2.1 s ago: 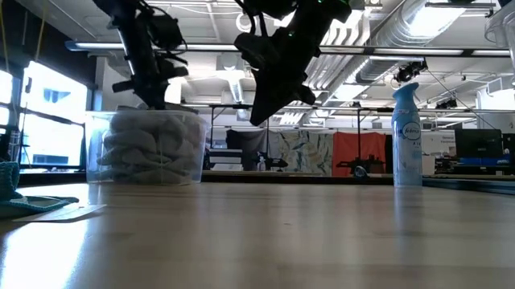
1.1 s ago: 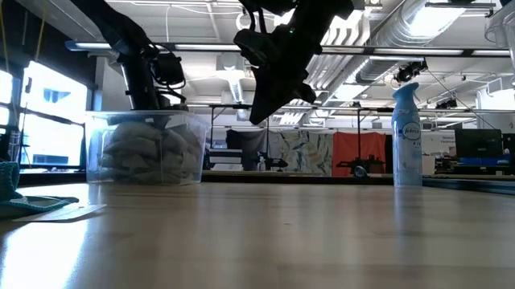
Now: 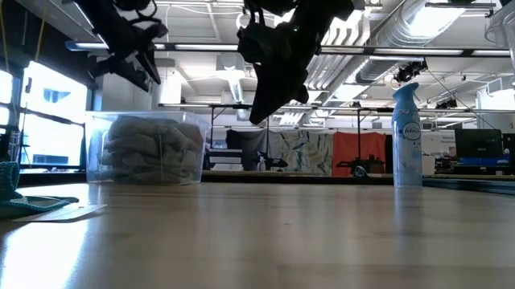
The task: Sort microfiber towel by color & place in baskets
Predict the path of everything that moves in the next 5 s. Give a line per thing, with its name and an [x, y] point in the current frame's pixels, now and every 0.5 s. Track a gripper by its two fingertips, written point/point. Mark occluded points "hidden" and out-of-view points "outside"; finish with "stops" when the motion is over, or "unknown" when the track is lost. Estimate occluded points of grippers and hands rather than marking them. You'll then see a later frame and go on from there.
gray towel with teal trim: [18, 197] [18, 197] [18, 197] [18, 197] [19, 196] [23, 187] [62, 158] [153, 100] [190, 97] [187, 103] [226, 100]
robot's left gripper: [150, 90]/[160, 84] [143, 64]/[151, 54] [95, 56]/[94, 55] [23, 80]/[20, 78] outside outside outside [141, 22]/[141, 22] outside outside outside
robot's right gripper: [253, 122]/[253, 122] [252, 121]/[252, 121] [231, 103]/[231, 103] [227, 85]/[227, 85] [244, 81]/[244, 81] [263, 89]/[263, 89] [258, 85]/[258, 86] outside outside/[187, 2] outside/[185, 3] outside/[196, 19]

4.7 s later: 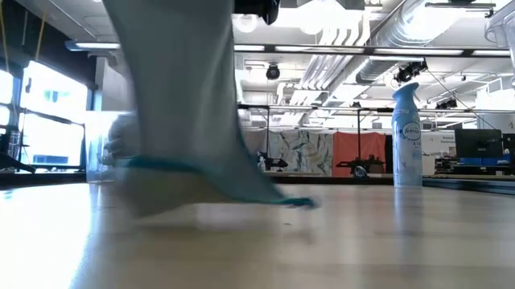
gray towel with teal trim: [189, 106] [251, 96] [345, 58] [439, 19] hidden hidden hidden hidden hidden hidden hidden
robot's left gripper: outside outside [202, 3]/outside stops
robot's right gripper: outside/[189, 10] [199, 17]/[200, 19] outside outside outside outside outside outside outside outside outside

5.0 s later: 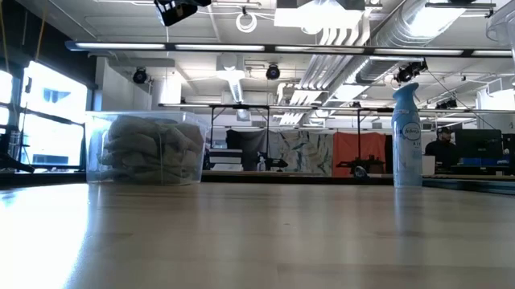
robot's left gripper: [206, 6]/outside [207, 8]/outside [207, 8]/outside [207, 8]/outside [202, 19]/[198, 4] [176, 4]/[176, 4] [133, 16]/[133, 16] [117, 35]/[117, 35] [122, 51]/[122, 51] [122, 56]/[122, 56] [122, 56]/[122, 56]
robot's right gripper: outside outside outside outside outside outside outside outside [349, 38]/[349, 38] [366, 89]/[366, 89] [392, 70]/[392, 70]

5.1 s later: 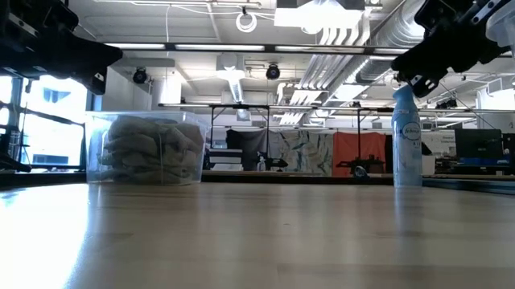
robot's right gripper: [392, 67]/[392, 67] [389, 69]/[389, 69] [398, 79]/[398, 79] [407, 72]/[407, 72] [413, 79]/[413, 79] [425, 94]/[425, 94] stops

